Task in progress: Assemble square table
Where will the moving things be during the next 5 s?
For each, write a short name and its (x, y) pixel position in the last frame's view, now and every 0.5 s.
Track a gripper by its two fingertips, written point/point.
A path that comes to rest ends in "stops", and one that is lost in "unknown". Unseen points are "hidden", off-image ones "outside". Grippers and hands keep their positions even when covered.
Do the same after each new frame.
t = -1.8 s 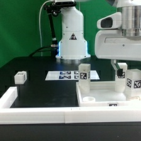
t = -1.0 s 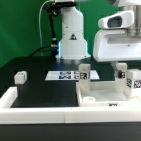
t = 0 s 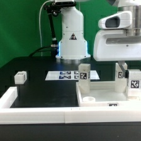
gripper: (129, 77)/(140, 77) (129, 77)/(140, 78) (130, 77)/(139, 79) (128, 76)/(140, 80) (125, 76)/outside (124, 77)/outside (123, 79)/outside (129, 79)/(140, 78) (127, 79)/(139, 79) (129, 78)/(140, 80) (133, 78)/(140, 80)

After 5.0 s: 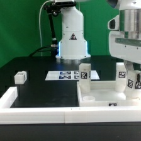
gripper: (133, 78)/(140, 80) (130, 77)/outside (124, 78)/outside (122, 79)/outside (121, 80)/outside (128, 80)/(140, 79) (128, 80)/(140, 80) (128, 79)/(139, 81) (131, 79)/(138, 81) (129, 78)/(140, 83) (125, 78)/outside

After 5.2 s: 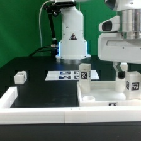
gripper: (124, 78)/outside (123, 80)/outside (122, 80)/outside (129, 80)/(140, 80) (128, 80)/(140, 81) (127, 80)/(137, 82) (130, 79)/(135, 82) (128, 78)/(139, 84) (124, 78)/outside (121, 79)/outside (120, 80)/outside

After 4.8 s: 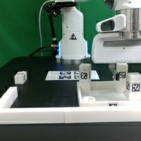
white table leg: (134, 87) (133, 87) (133, 87) (133, 87) (133, 87) (134, 88) (134, 88) (134, 88) (134, 88) (132, 88) (130, 88)
gripper: (120, 80)/outside (124, 80)/outside (127, 80)/(139, 80) (128, 79)/(139, 81) (129, 79)/(137, 82) (131, 79)/(135, 82) (130, 78)/(136, 83) (128, 78)/outside (123, 80)/outside (120, 81)/outside (125, 81)/(138, 81)

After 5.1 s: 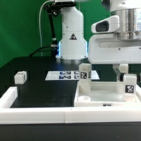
white table leg: (130, 89) (126, 88) (123, 88) stops
white square tabletop: (106, 96) (103, 95) (102, 95) stops
gripper: (124, 81)/(137, 81) (122, 81)/(134, 81) (118, 80)/(130, 82) (109, 73)/(135, 75) (80, 63)/(106, 62) (80, 64)/(105, 63) (53, 67)/(78, 66) (39, 67)/(63, 67) (13, 69)/(36, 69) (1, 68)/(23, 69) outside/(21, 69)

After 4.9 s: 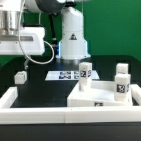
gripper: outside/(21, 70) (2, 69)/(22, 69) (4, 69)/(24, 70) (6, 70)/(25, 70) (14, 73)/(32, 72) (12, 76)/(30, 75) (12, 76)/(31, 75) (12, 76)/(30, 75) (12, 77)/(30, 75) (13, 78)/(31, 77) (14, 77)/(32, 76)

